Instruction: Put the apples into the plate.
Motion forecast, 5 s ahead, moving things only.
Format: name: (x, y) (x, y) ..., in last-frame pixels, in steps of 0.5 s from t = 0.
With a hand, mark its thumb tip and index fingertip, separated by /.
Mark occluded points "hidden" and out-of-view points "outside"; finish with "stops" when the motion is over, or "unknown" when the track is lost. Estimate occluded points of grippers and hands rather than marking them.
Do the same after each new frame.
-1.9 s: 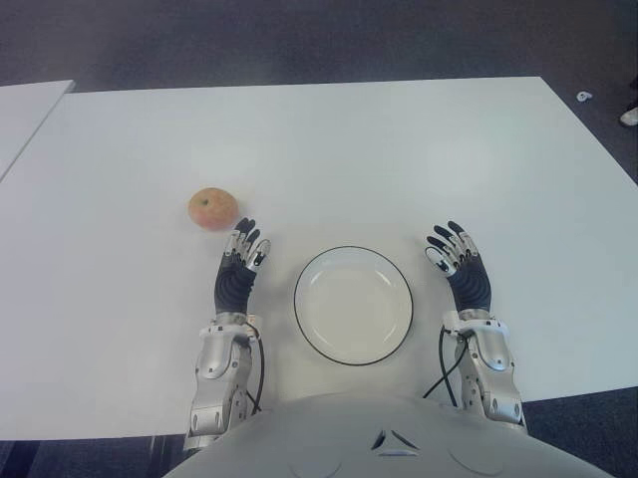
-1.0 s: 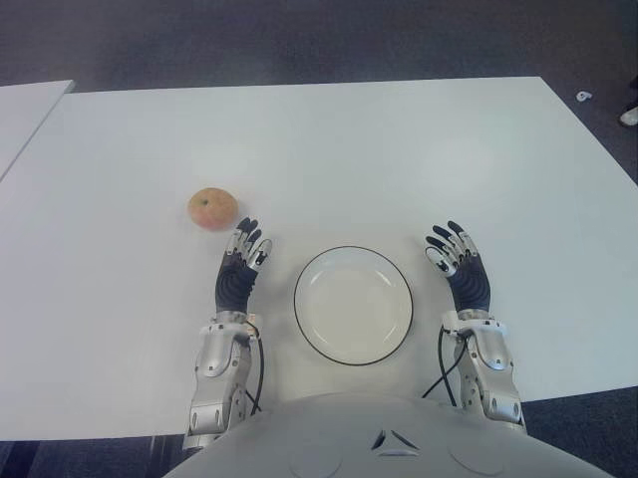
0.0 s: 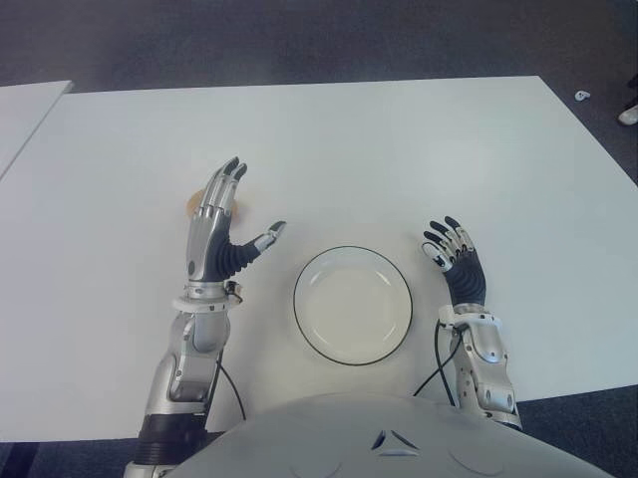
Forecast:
left robot hand: (284, 223)/(245, 165) (289, 221)/(253, 148) (274, 207)/(244, 136) (259, 194)/(235, 123) (254, 191)/(231, 133) (252, 192)/(229, 141) (254, 195)/(230, 146) (257, 198)/(233, 151) (257, 211)/(233, 166) (254, 221)/(230, 178) (240, 223)/(216, 179)
right robot hand: (426, 246)/(447, 218) (423, 241)/(444, 212) (420, 241)/(442, 211) (418, 240)/(441, 209) (420, 239)/(443, 208) (423, 239)/(444, 207) (426, 239)/(445, 207) (428, 239)/(448, 207) (432, 239)/(451, 208) (436, 239)/(454, 208) (439, 238)/(457, 207)

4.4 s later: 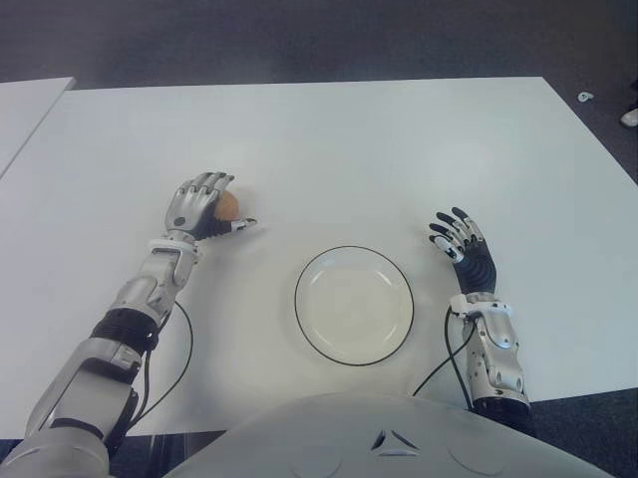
left robot hand: (256, 221)/(233, 177) (243, 223)/(219, 179) (230, 225)/(204, 180) (217, 228)/(191, 184) (216, 230)/(190, 190) (218, 229)/(192, 191) (221, 227)/(195, 189) (223, 226)/(196, 187) (226, 226)/(198, 186) (230, 220)/(201, 173) (223, 211)/(191, 161)
right robot hand: (436, 239)/(454, 208) (439, 238)/(456, 207) (442, 238)/(459, 206) (446, 237)/(462, 205) (449, 238)/(467, 206) (452, 241)/(471, 210) (457, 245)/(474, 213) (456, 246)/(473, 214) (452, 246)/(469, 214) (452, 243)/(469, 211) (451, 239)/(467, 207)

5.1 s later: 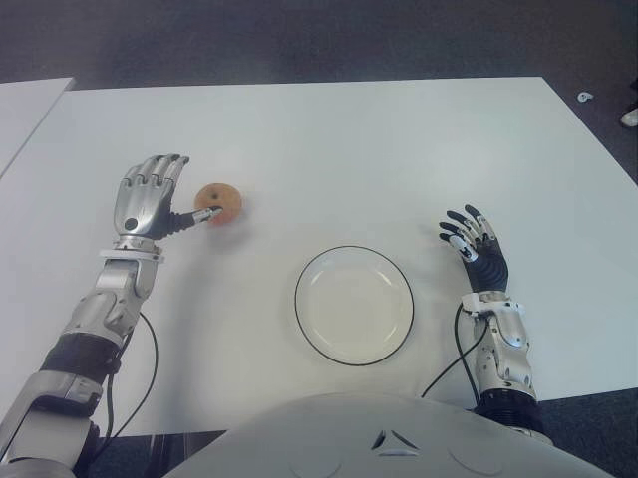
left robot hand: (221, 209)/(188, 158) (222, 208)/(190, 158) (224, 208)/(191, 157) (227, 205)/(195, 155) (240, 202)/(213, 152) (243, 202)/(216, 153) (247, 201)/(221, 153) (250, 203)/(225, 156) (250, 206)/(225, 161) (250, 214)/(226, 172) (252, 215)/(227, 173)

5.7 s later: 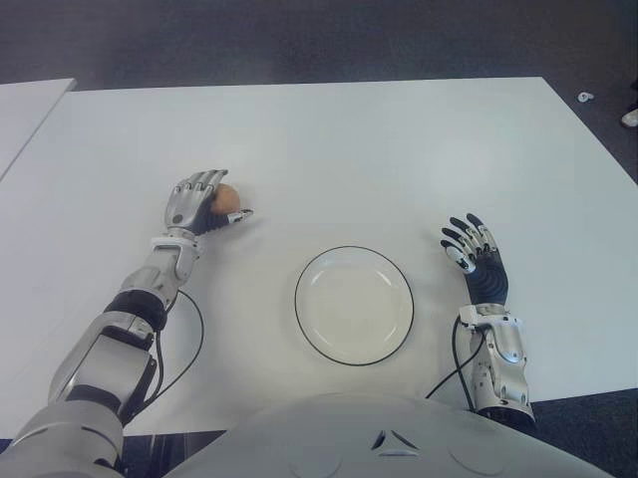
left robot hand: (252, 212)/(227, 171) (251, 212)/(227, 182) (251, 215)/(228, 183) (249, 215)/(225, 184) (249, 215)/(225, 185) (248, 216)/(224, 185) (247, 216)/(223, 187) (247, 218)/(223, 188) (246, 218)/(222, 188) (244, 217)/(221, 188) (251, 209)/(227, 176)

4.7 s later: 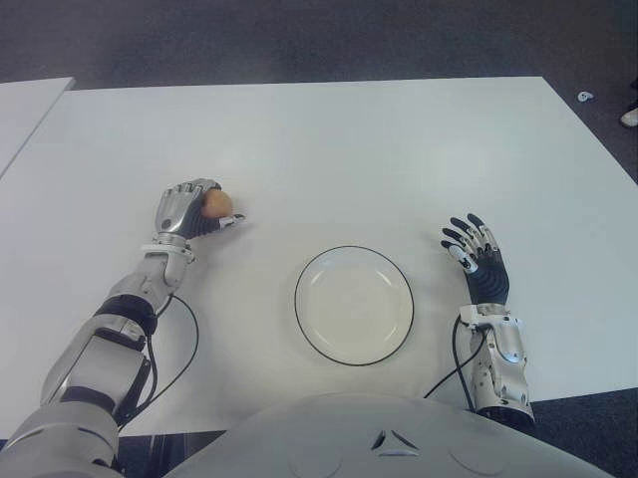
red-yellow apple: (209, 205) (220, 187) (229, 171) (238, 166) (274, 184) (303, 200) (323, 219) (339, 242) (348, 266) (351, 277) (353, 282)
left robot hand: (244, 217)/(220, 188) (256, 203)/(231, 167) (266, 190)/(241, 148) (275, 188)/(253, 141) (306, 211)/(292, 161) (330, 231)/(324, 177) (347, 253)/(346, 197) (360, 279)/(364, 221) (366, 306)/(374, 247) (367, 318)/(377, 260) (370, 324)/(380, 265)
right robot hand: (450, 248)/(470, 214) (449, 247)/(469, 214) (448, 245)/(468, 212) (442, 243)/(462, 210) (436, 240)/(455, 207) (434, 239)/(452, 206) (434, 238)/(453, 206) (433, 237)/(452, 206) (432, 236)/(450, 205) stops

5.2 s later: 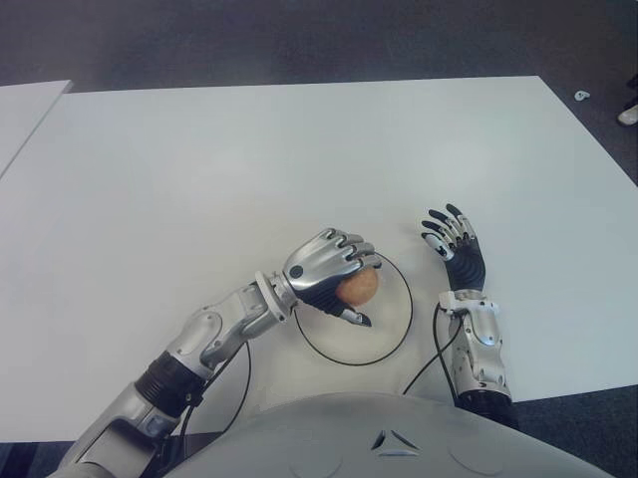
red-yellow apple: (354, 283) (357, 286) (354, 284) (339, 279) stops
left robot hand: (371, 325)/(381, 265) (377, 327)/(383, 266) (383, 325)/(378, 262) (385, 323)/(395, 243) (382, 323)/(395, 241) (379, 322)/(393, 239) (375, 318)/(389, 236) (354, 242)/(342, 174) (268, 211)/(262, 189) (246, 214)/(242, 203) (246, 219)/(242, 210)

